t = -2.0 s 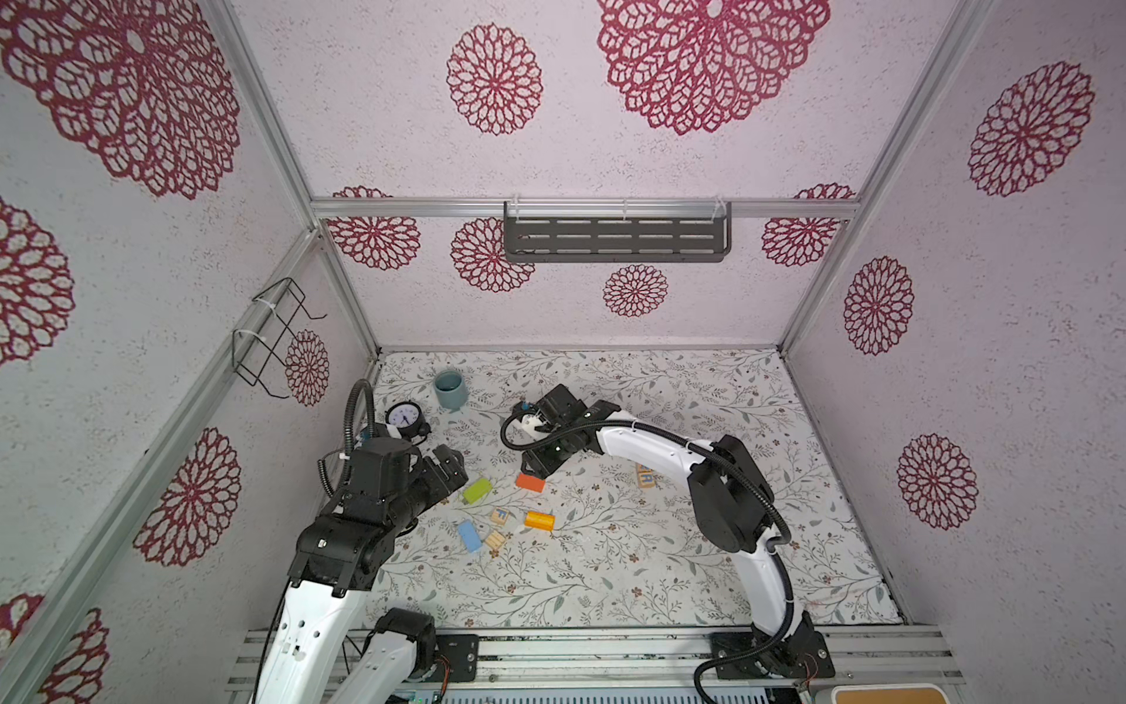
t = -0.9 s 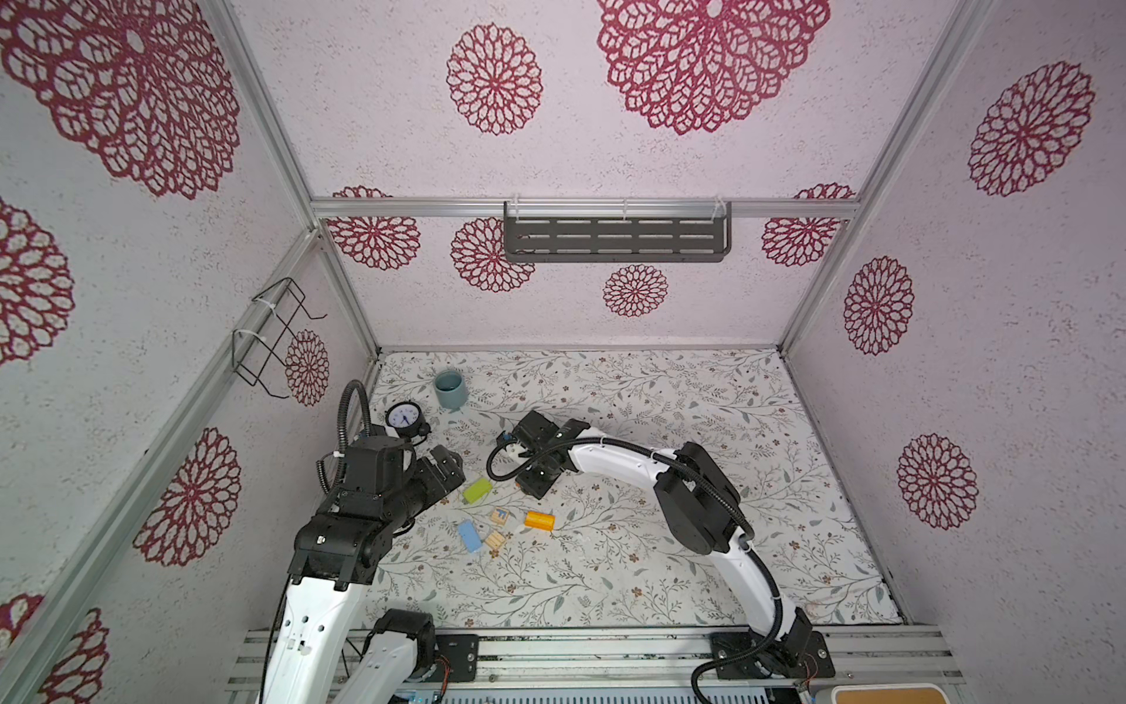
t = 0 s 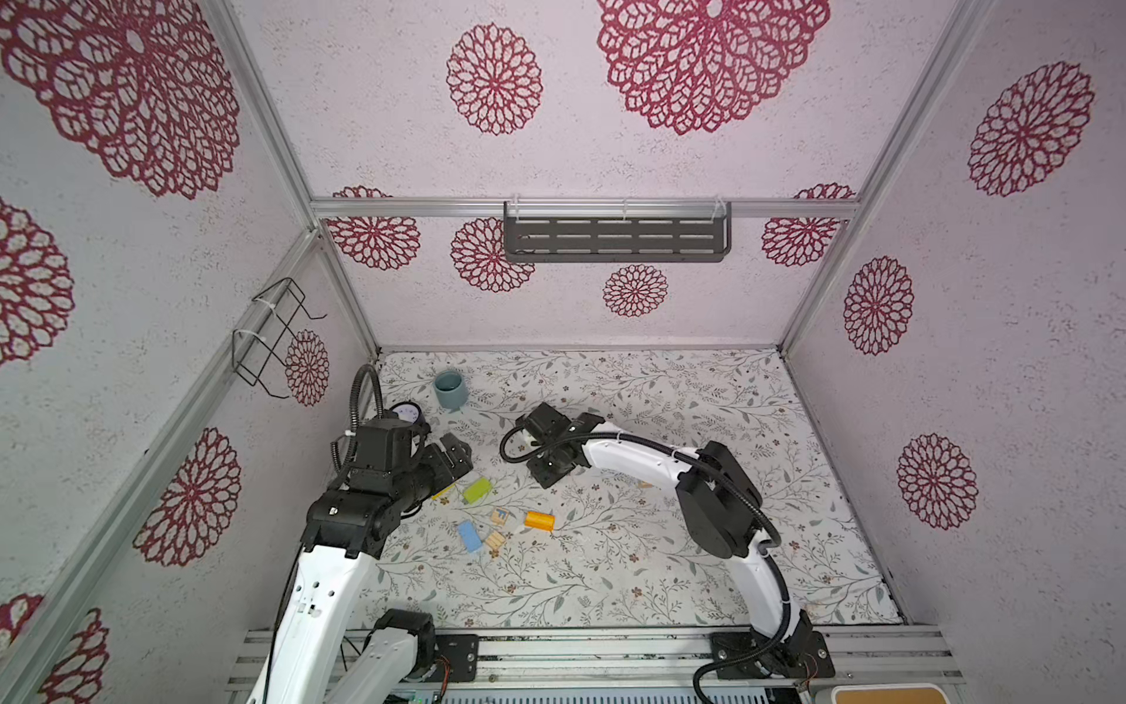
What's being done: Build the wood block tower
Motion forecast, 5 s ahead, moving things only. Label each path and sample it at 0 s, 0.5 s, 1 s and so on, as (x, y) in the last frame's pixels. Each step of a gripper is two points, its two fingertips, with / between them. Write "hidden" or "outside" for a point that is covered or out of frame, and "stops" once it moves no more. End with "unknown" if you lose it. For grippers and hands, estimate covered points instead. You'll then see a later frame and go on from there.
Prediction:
robot's left gripper: (431, 476)/(471, 449) (472, 455)/(515, 435) (506, 454)/(548, 439) (510, 455)/(552, 440) (510, 455)/(552, 440) (510, 456)/(552, 441) (508, 456)/(550, 442) (506, 456)/(548, 441) (489, 458)/(530, 440) (439, 468)/(479, 441) (405, 477)/(446, 446)
robot's right gripper: (540, 475)/(550, 468) (594, 448)/(606, 444) (629, 462)/(642, 461) (637, 468)/(650, 467) (639, 467)/(653, 466) (639, 468)/(652, 467) (639, 470)/(652, 470) (636, 471)/(656, 470) (628, 465)/(654, 462) (590, 456)/(612, 448) (533, 486)/(549, 474)

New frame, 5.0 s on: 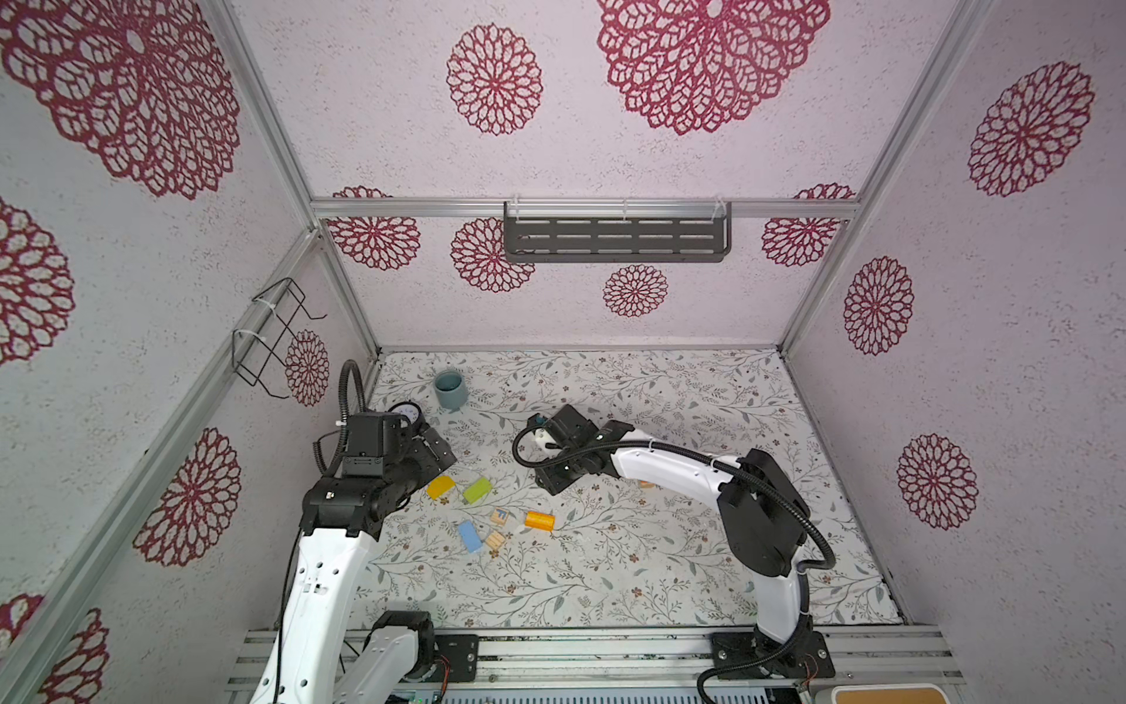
robot's left gripper: (407, 477)/(448, 446) (393, 483)/(435, 450) (390, 486)/(432, 453) (391, 486)/(433, 453) (402, 482)/(443, 451) (456, 461)/(500, 441) (496, 453)/(541, 440) stops
robot's right gripper: (538, 483)/(554, 471) (495, 516)/(510, 500) (489, 524)/(503, 508) (494, 518)/(502, 508) (510, 504)/(520, 494) (582, 447)/(595, 443) (632, 451)/(645, 449) (638, 452)/(652, 451) stops

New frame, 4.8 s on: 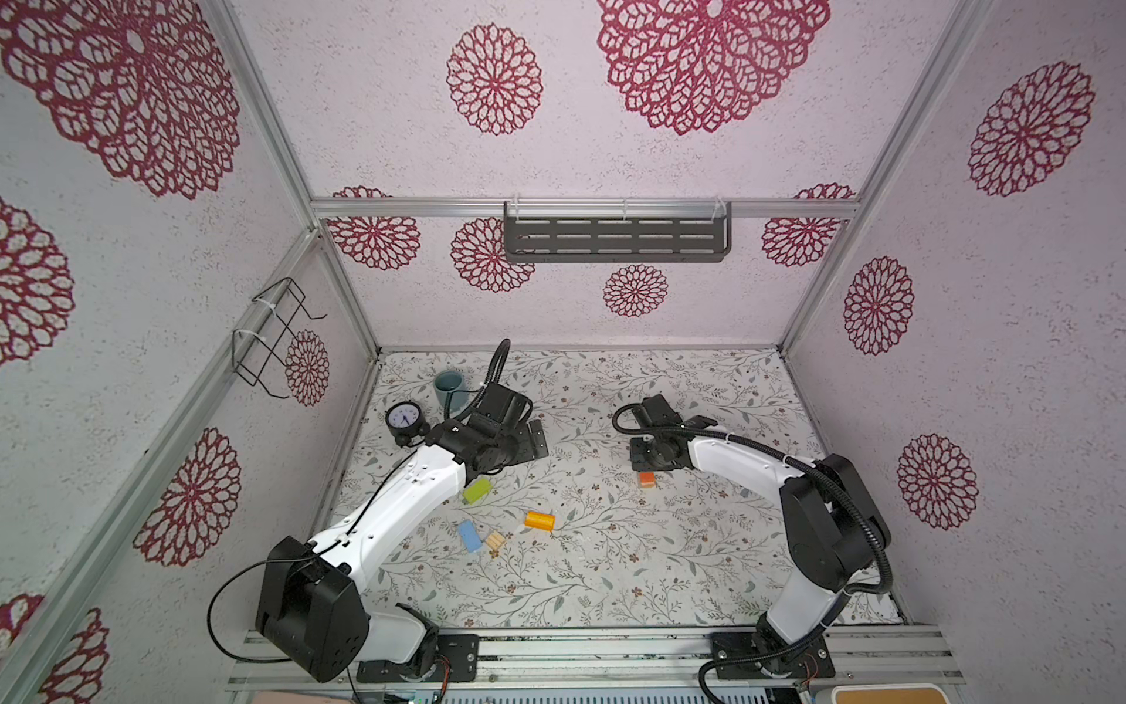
robot's left gripper: (497, 454)/(542, 441) (497, 453)/(541, 441) (491, 459)/(538, 447) (488, 503)/(512, 496) (487, 543)/(508, 535) (489, 552)/(513, 540) (482, 557)/(506, 543) (478, 552)/(500, 537) (474, 549)/(501, 533) (480, 541)/(506, 527) (488, 533)/(513, 520)
robot's right gripper: (639, 459)/(652, 459) (638, 459)/(651, 458) (634, 459)/(655, 458) (635, 439)/(656, 439) (644, 443)/(668, 444) stops

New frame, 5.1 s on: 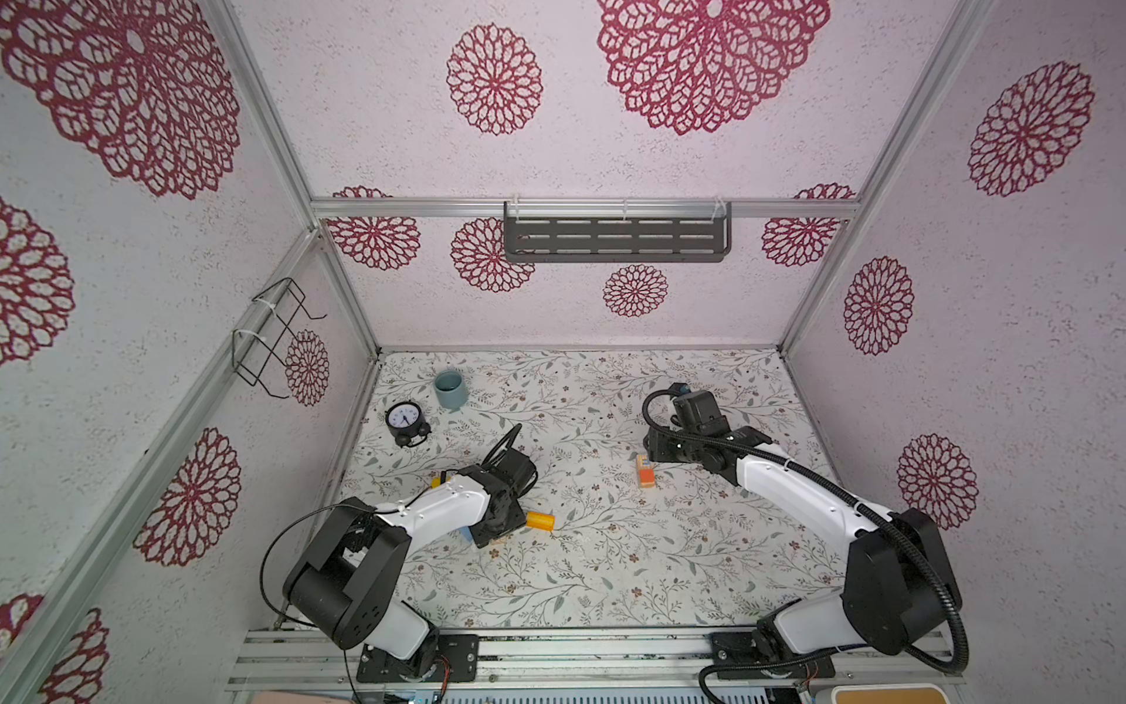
robot's left gripper: (487, 536)/(511, 523) (491, 539)/(510, 530) (494, 538)/(509, 531) (509, 496)/(524, 490) (553, 457)/(569, 454) (597, 447)/(612, 446) (626, 456)/(640, 455) (640, 469)/(655, 468) stops
robot's right gripper: (645, 442)/(669, 443) (645, 442)/(669, 443) (639, 439)/(680, 440) (661, 439)/(702, 445) (696, 444)/(734, 461) (704, 441)/(736, 463) stops

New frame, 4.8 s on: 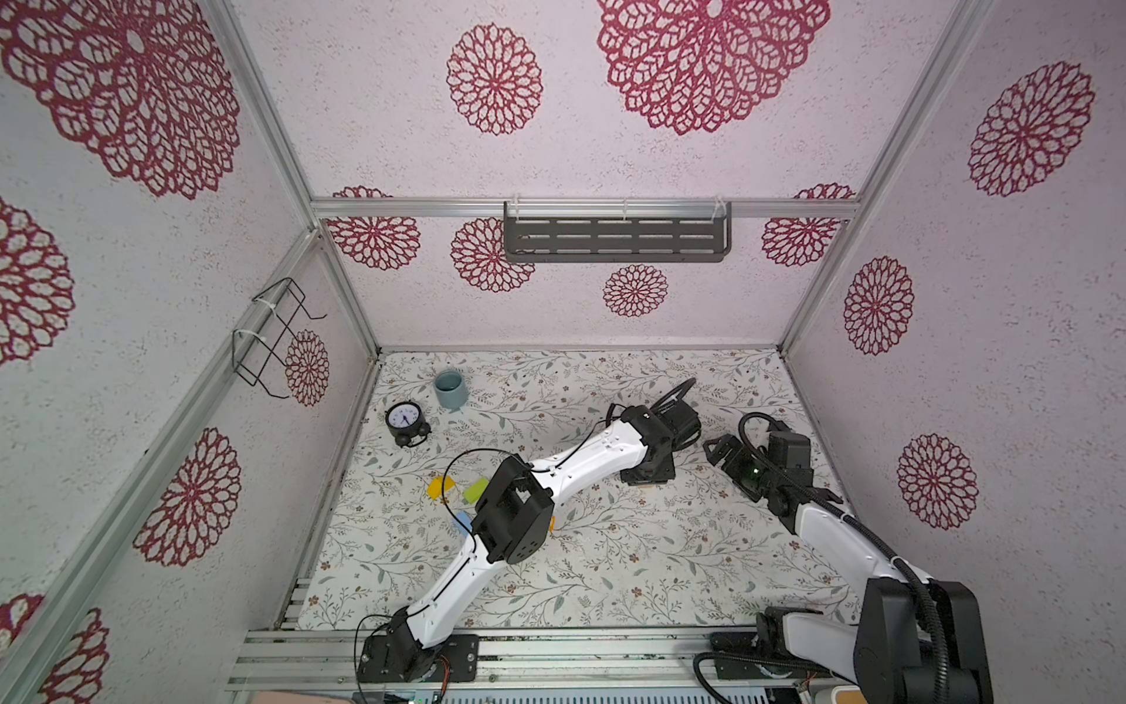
robot's left gripper: (639, 478)/(654, 477) (642, 474)/(656, 473) (640, 476)/(655, 475) (640, 474)/(654, 473) (641, 473)/(655, 471) (640, 472)/(654, 470) (641, 472)/(656, 471) (639, 470)/(654, 468) (640, 469)/(657, 467) (636, 469)/(660, 467) (621, 460)/(661, 456)

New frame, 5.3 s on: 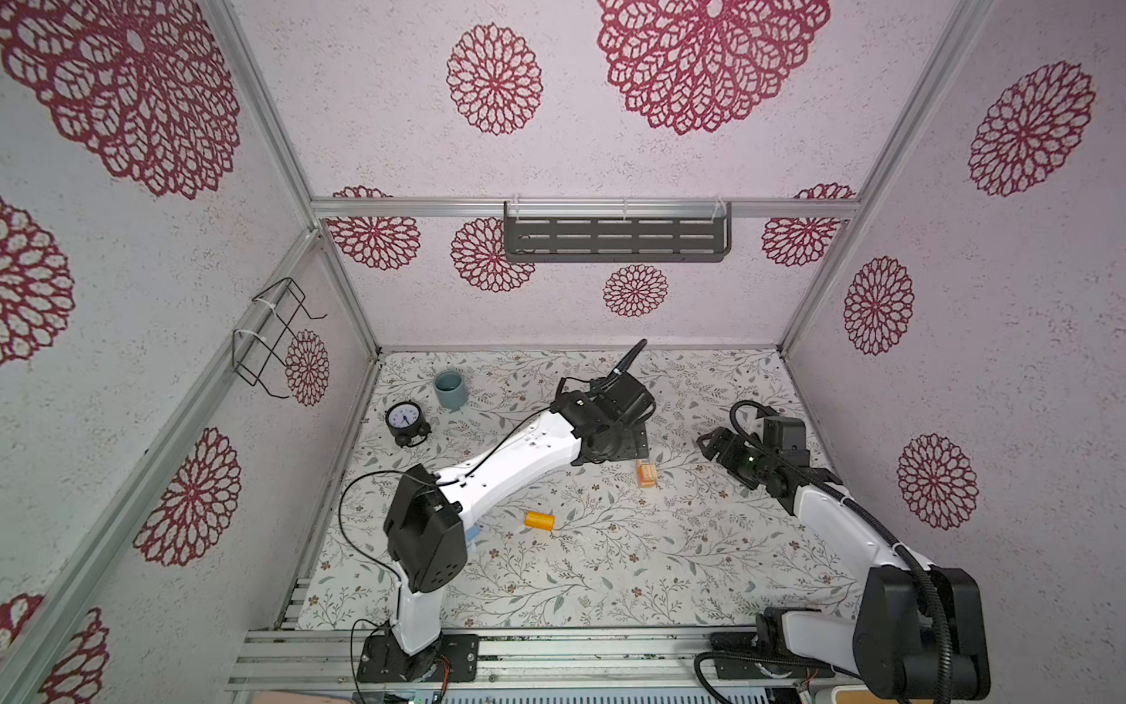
robot's left gripper: (589, 450)/(636, 444) (497, 464)/(542, 447) (426, 485)/(471, 458) (417, 501)/(461, 473) (413, 504)/(457, 475) (413, 504)/(457, 475) (423, 494)/(466, 466) (456, 463)/(498, 442) (483, 455)/(526, 439) stops
robot's right gripper: (697, 441)/(725, 462) (621, 428)/(649, 429) (541, 487)/(564, 471) (528, 517)/(547, 495) (529, 525)/(544, 504) (539, 526)/(546, 514) (542, 511)/(550, 501) (589, 454)/(601, 450) (630, 456)/(643, 454) (641, 457)/(653, 456) (643, 461)/(655, 459)

